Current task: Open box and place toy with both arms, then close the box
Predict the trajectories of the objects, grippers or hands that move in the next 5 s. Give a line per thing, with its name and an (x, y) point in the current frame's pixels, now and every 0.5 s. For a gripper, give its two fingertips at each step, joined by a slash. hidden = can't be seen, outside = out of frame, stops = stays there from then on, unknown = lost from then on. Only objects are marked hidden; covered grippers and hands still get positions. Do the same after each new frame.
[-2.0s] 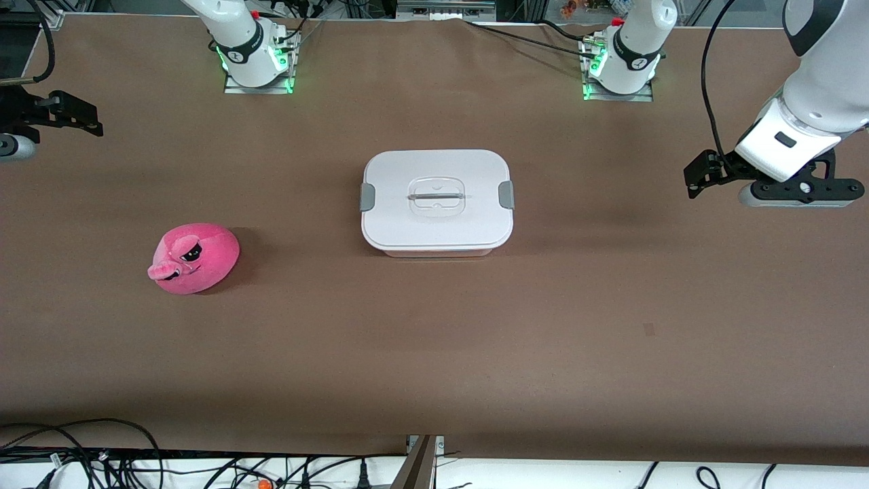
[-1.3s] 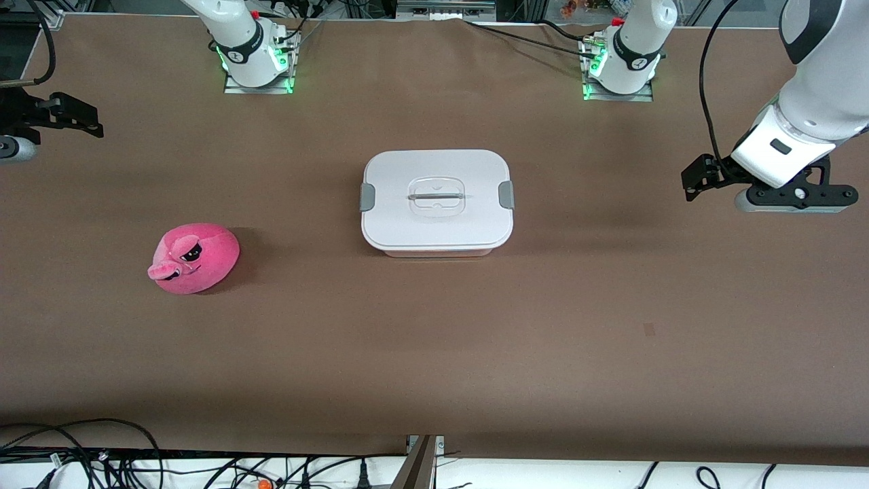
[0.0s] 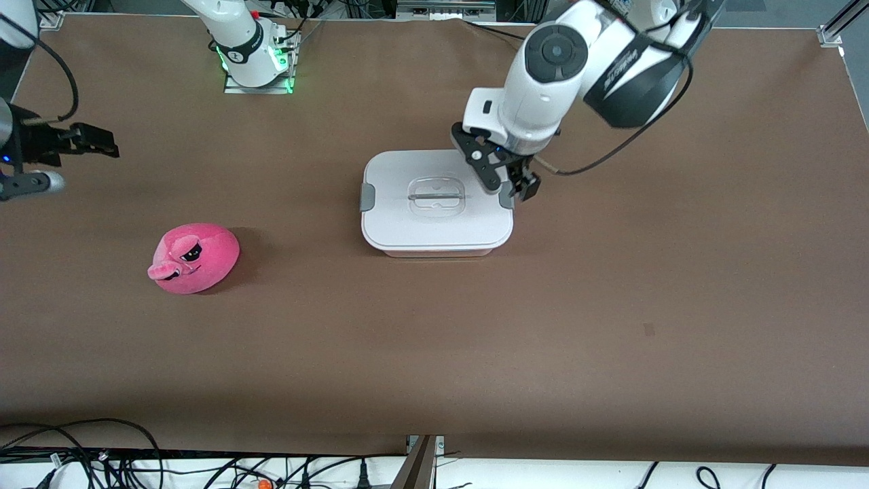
white box lid with grey clips: (436, 200) (436, 200) (436, 200) (436, 200) (436, 200) (436, 201) (441, 189) (497, 174) (527, 174) (552, 177) (577, 180)
pink plush toy: (194, 258) (194, 258) (194, 258) (194, 258) (198, 258) (201, 257) (207, 244) (259, 217) (298, 208) (334, 203) (371, 198)
robot's left gripper: (490, 154)/(515, 191) (452, 171)/(465, 211) (434, 168)/(443, 206) (438, 187)/(442, 202) (440, 193)/(440, 196) (439, 194)/(440, 197) (439, 174)/(440, 177) (492, 158)/(493, 161) (566, 165)/(567, 168) (579, 167)/(580, 171) (578, 167)/(578, 170)
robot's right gripper: (60, 159)/(113, 151) (101, 224)/(142, 205) (128, 242)/(160, 216) (148, 254)/(175, 224) (168, 256)/(182, 240) (181, 250)/(184, 247) (177, 240)/(179, 238) (231, 209)/(232, 206) (313, 179)/(314, 175) (362, 177)/(363, 174) (383, 193)/(392, 179)

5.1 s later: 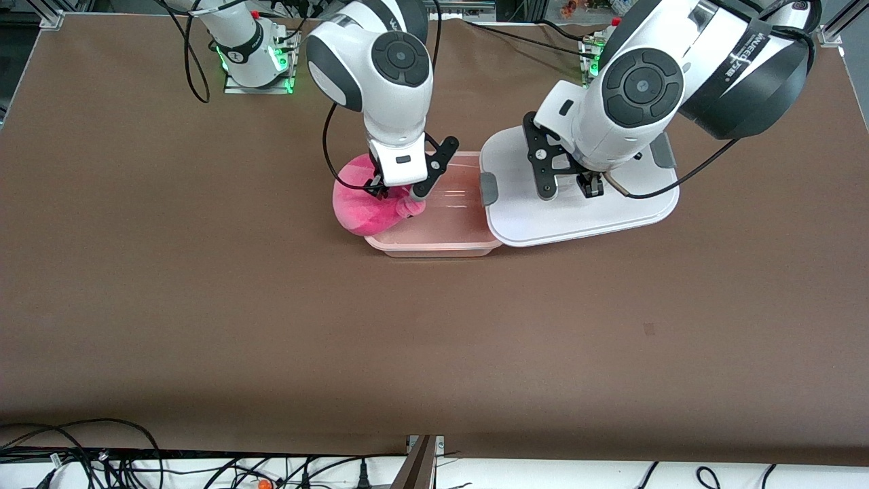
white box lid with grey clips: (580, 181) (575, 179) (508, 172) (442, 181) (440, 197) stops
pink plush toy: (375, 197) (406, 211) (414, 215) (414, 215) hidden hidden hidden hidden hidden hidden hidden
robot's left gripper: (577, 166)/(578, 170) (576, 166)/(577, 169) (516, 158)/(516, 162) (446, 173)/(446, 176) (443, 189)/(443, 191) (445, 190)/(445, 192) (446, 197)/(446, 200) (443, 196)/(443, 199) (440, 193)/(440, 196) (439, 192)/(440, 196) (450, 163)/(460, 195)
robot's right gripper: (383, 194)/(395, 177) (358, 167)/(397, 138) (178, 193)/(233, 182) (77, 200)/(132, 197) (55, 173)/(111, 169) (50, 138)/(106, 136) (53, 140)/(109, 138) (45, 140)/(100, 140) stops

